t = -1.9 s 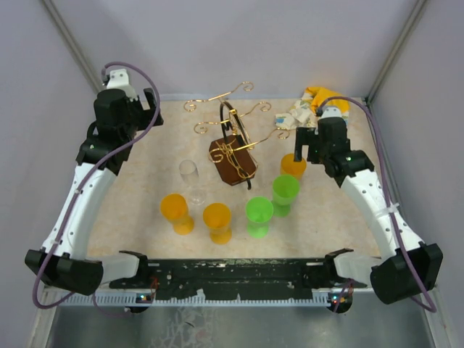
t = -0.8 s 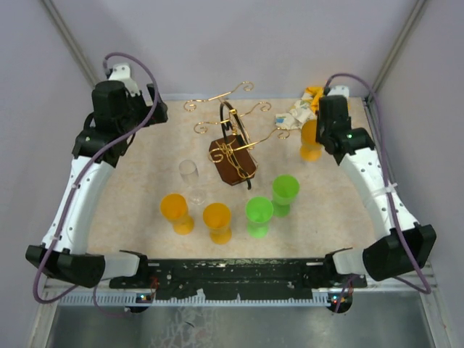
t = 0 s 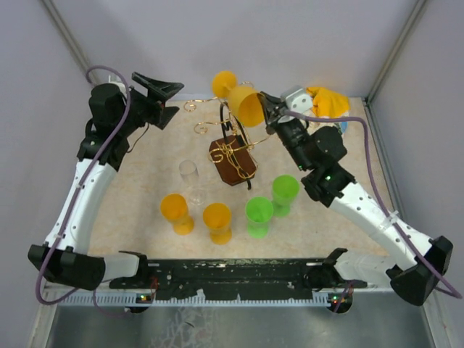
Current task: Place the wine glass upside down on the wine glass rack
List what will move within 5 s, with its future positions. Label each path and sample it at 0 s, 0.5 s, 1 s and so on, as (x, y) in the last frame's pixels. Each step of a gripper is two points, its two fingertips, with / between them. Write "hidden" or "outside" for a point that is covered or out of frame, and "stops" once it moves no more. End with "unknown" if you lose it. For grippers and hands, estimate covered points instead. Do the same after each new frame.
orange plastic wine glass: (241, 100) (195, 114) (194, 104) (175, 116) (176, 117) (176, 119) (176, 119) (180, 119) (160, 106) (145, 114) (162, 127)
robot's left gripper: (177, 106)/(181, 84) (175, 103)/(171, 82) (175, 109)/(171, 89) (176, 109)/(174, 95) (174, 104)/(174, 102) (177, 104)/(176, 99) (179, 104)/(178, 100) (179, 99)/(179, 99) (151, 84)/(151, 84) (133, 90)/(133, 90) (159, 113)/(159, 113)
robot's right gripper: (259, 92)/(260, 91) (211, 108)/(212, 107) (209, 101)/(210, 100) (189, 112)/(190, 112) (189, 114)/(190, 113) (189, 114)/(190, 114) (189, 116)/(189, 116) (190, 120)/(194, 117) (196, 126)/(219, 110) (229, 122)/(260, 108) (253, 132)/(286, 119)

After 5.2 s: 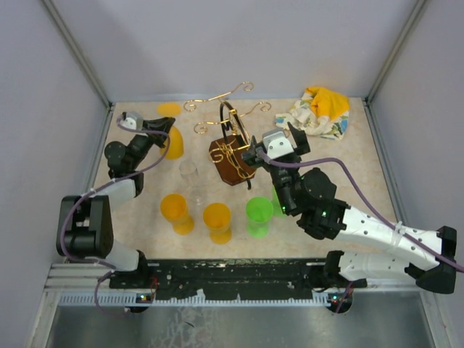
orange plastic wine glass: (171, 134) (185, 134) (192, 133) (197, 129) (199, 126) (195, 127) (192, 128) stops
robot's left gripper: (172, 117)/(172, 117) (189, 118)/(189, 118) (196, 119)/(196, 119) (200, 115)/(200, 115) (198, 111)/(198, 111) (191, 112)/(191, 112) (190, 119)/(196, 124) (181, 133)/(190, 139) (155, 124)/(169, 129) (145, 101)/(158, 101) (150, 117)/(163, 115)
robot's right gripper: (255, 135)/(288, 122) (258, 134)/(291, 122) (255, 136)/(288, 122) (255, 136)/(287, 122) (254, 136)/(286, 122) (251, 137)/(283, 122) (251, 137)/(284, 123) (259, 129)/(293, 117) (283, 121)/(317, 117) (289, 149)/(319, 148) (283, 143)/(313, 141)

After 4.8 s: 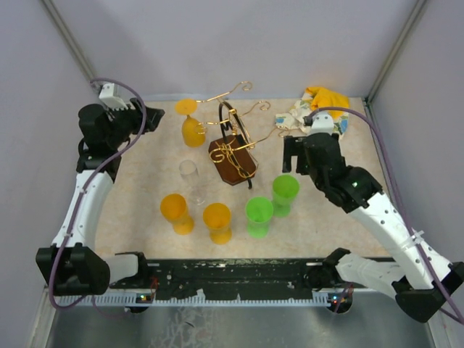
clear flute glass: (191, 181) (191, 181) (191, 181) (191, 181) (190, 178) (184, 166) (177, 148) (170, 124) (165, 99) (168, 77) (174, 79)
robot's left gripper: (149, 112)/(162, 111) (154, 126)/(167, 125) (171, 150)/(185, 152) (169, 162)/(182, 163) (179, 167)/(183, 168) (176, 163)/(176, 163) (148, 125)/(148, 125) (125, 95)/(125, 95) (149, 98)/(149, 98) (141, 92)/(141, 92) (142, 94)/(142, 94)
robot's right gripper: (287, 155)/(316, 153) (256, 117)/(288, 110) (251, 123)/(282, 114) (253, 128)/(284, 118) (256, 130)/(287, 121) (255, 131)/(286, 122) (245, 139)/(275, 130) (231, 139)/(258, 131) (206, 119)/(225, 115) (196, 108)/(208, 109) (188, 94)/(193, 102)

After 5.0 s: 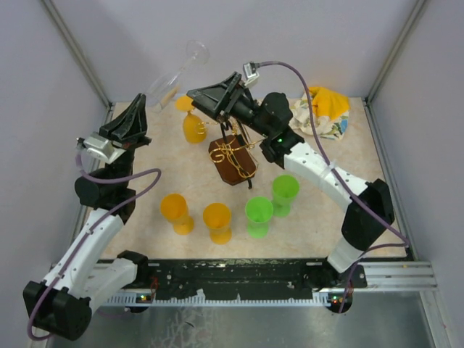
clear flute glass: (174, 79) (176, 83) (176, 84) (177, 77) (177, 77) (201, 74) (253, 60) (299, 62) (285, 92) (272, 104) (259, 107)
robot's left gripper: (142, 94)/(142, 94) (145, 97)/(145, 97) (146, 99)/(146, 99) (151, 102)/(151, 102) (161, 112)/(166, 114) (150, 112)/(174, 124) (149, 103)/(172, 112) (147, 92)/(172, 98) (152, 92)/(176, 97) stops
robot's right gripper: (188, 93)/(192, 101) (181, 75)/(183, 83) (175, 73)/(177, 78) (175, 64)/(176, 67) (173, 66)/(175, 68) (185, 67)/(188, 68) (261, 38)/(265, 39) (298, 63)/(303, 63) (281, 91)/(285, 90) (267, 100)/(270, 98) (255, 102)/(257, 99)

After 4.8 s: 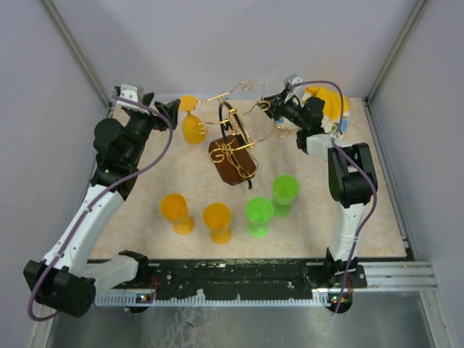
clear flute glass: (261, 107) (255, 107) (249, 106) (244, 106) stops
robot's right gripper: (258, 102)/(260, 100) (251, 102)/(253, 99) (245, 102)/(246, 100) (240, 104)/(241, 101) (238, 104)/(239, 101) (240, 101)/(241, 98) (245, 103)/(247, 101) (250, 103)/(252, 101) (252, 105)/(254, 103) (250, 110)/(254, 105) (262, 110)/(270, 103)

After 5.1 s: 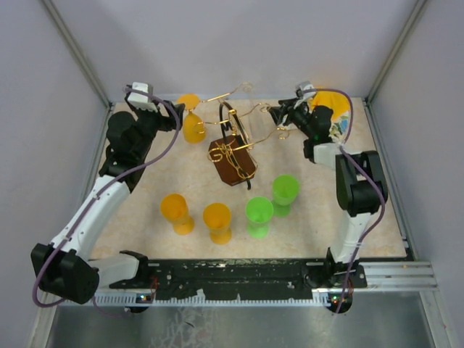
green plastic wine glass: (284, 194) (284, 194) (284, 194) (285, 195) (290, 189) (308, 145) (292, 87) (224, 94) (197, 106) (177, 113) (174, 111)
robot's left gripper: (159, 100)/(183, 104) (155, 99)/(181, 101) (158, 105)/(184, 108) (160, 111)/(185, 114) (159, 111)/(185, 114) (164, 99)/(187, 95) (165, 91)/(174, 73) (163, 105)/(158, 83) (164, 105)/(159, 87) (166, 108)/(161, 92) (168, 112)/(164, 98)
robot's right gripper: (268, 107)/(278, 102) (294, 117)/(315, 115) (292, 155)/(312, 154) (293, 188)/(310, 186) (300, 190)/(301, 190) (332, 141)/(333, 141) (317, 84)/(317, 84) (231, 96)/(231, 96) (205, 106)/(206, 106) (192, 114)/(192, 114) (187, 115)/(187, 114)

